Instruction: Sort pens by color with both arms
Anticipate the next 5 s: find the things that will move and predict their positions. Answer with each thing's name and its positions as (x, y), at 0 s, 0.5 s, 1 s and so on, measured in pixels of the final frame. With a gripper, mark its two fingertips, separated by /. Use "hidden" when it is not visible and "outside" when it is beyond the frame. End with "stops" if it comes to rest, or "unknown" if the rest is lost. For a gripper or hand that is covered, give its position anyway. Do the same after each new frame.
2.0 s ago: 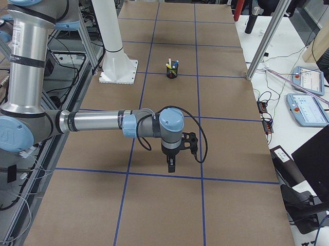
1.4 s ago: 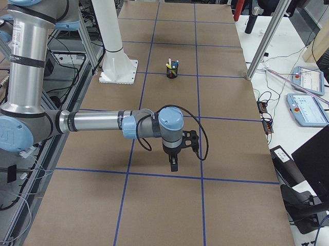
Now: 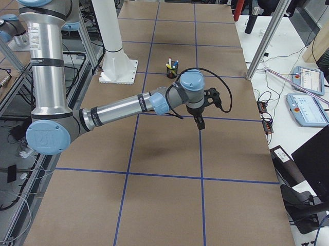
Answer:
robot's left gripper: outside outside (199, 2)/(197, 5) (198, 9)/(197, 12) (196, 13)/(195, 17) stops
robot's right gripper: (194, 115)/(200, 130) (196, 89)/(200, 104) (195, 70)/(196, 84) (187, 63)/(186, 75) (180, 59)/(177, 70) (178, 56)/(175, 65) (179, 54)/(177, 62) (177, 56)/(176, 62) (176, 58)/(177, 63) (177, 59)/(178, 63) (178, 61)/(178, 64)

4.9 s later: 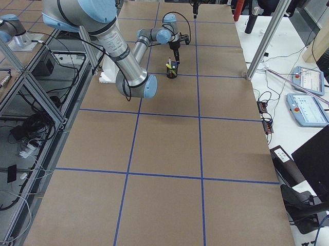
blue marker: (174, 68) (174, 68) (174, 67) (175, 64) (182, 54) (197, 60) (213, 66) (226, 72) (232, 79) (230, 83) (222, 86)
robot's right gripper: (178, 60)/(178, 64) (178, 61)/(179, 64) (178, 62)/(178, 63) (179, 57)/(179, 58) (186, 47)/(186, 48) (194, 43)/(195, 44) (211, 50)/(211, 51) (230, 65)/(230, 66) (238, 73)/(238, 75) (231, 73)/(231, 76) (227, 71)/(227, 76)

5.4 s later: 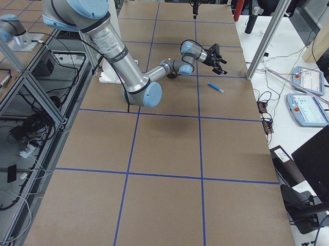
robot's left gripper: (196, 15)/(194, 19) (196, 18)/(195, 21) (188, 28)/(188, 32) (176, 41)/(177, 46) (172, 53)/(172, 57) (171, 55)/(170, 59) (169, 57)/(167, 60) stops
robot's right gripper: (226, 64)/(227, 73) (226, 69)/(226, 79) (212, 73)/(212, 82) (199, 74)/(200, 84) stops

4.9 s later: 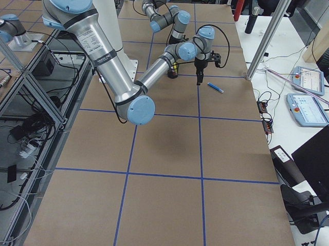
white marker with red cap: (171, 66) hidden hidden hidden hidden (222, 71) (223, 75) (219, 80) (217, 84) stops
robot's left gripper: (167, 58)/(166, 59) (167, 54)/(167, 55) (175, 46)/(175, 47) (190, 49)/(190, 50) (207, 62)/(207, 63) (215, 70)/(215, 71) (215, 70)/(215, 73) (214, 67)/(214, 72) (209, 57)/(209, 62) (201, 41)/(200, 45) (194, 31)/(192, 36)
robot's right gripper: (197, 75)/(198, 85) (197, 74)/(198, 84) (197, 74)/(198, 84) (197, 74)/(198, 84) (197, 74)/(198, 84) (197, 74)/(198, 84) (197, 74)/(198, 84) (198, 74)/(199, 84) (197, 72)/(198, 82) (194, 67)/(195, 77) (186, 60)/(186, 71)

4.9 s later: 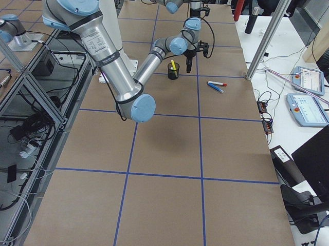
green marker: (174, 70) (174, 70) (174, 70) (174, 70) (174, 70) (174, 70) (174, 70) (174, 70) (174, 68) (173, 65) (191, 63)
robot's right gripper: (187, 61)/(187, 72) (179, 57)/(178, 67) (174, 61)/(174, 69) (173, 65)/(173, 71) (172, 68)/(172, 73) (172, 67)/(172, 72) (172, 67)/(172, 70) (172, 67)/(172, 69) (171, 61)/(171, 64) (172, 56)/(171, 58) (184, 54)/(184, 56)

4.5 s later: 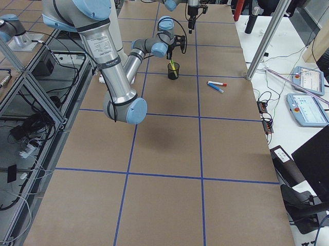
green marker: (173, 65) (192, 63) (211, 62) (217, 65) (219, 68) (216, 68) (211, 68) (211, 66) (211, 64) stops
robot's left gripper: (192, 30)/(190, 34) (192, 30)/(190, 34) (192, 30)/(189, 33) (191, 29)/(188, 33) (193, 27)/(189, 30) (193, 26)/(190, 29) (192, 26)/(189, 29) (192, 26)/(190, 29) (186, 34)/(186, 38) (181, 43)/(180, 46) (176, 52)/(175, 55)
robot's right gripper: (172, 55)/(171, 58) (185, 54)/(184, 56) (206, 56)/(206, 58) (220, 61)/(219, 62) (218, 63)/(218, 64) (214, 65)/(213, 69) (215, 63)/(214, 69) (217, 61)/(216, 70) (213, 61)/(212, 70) (205, 66)/(205, 76) (201, 69)/(201, 79)

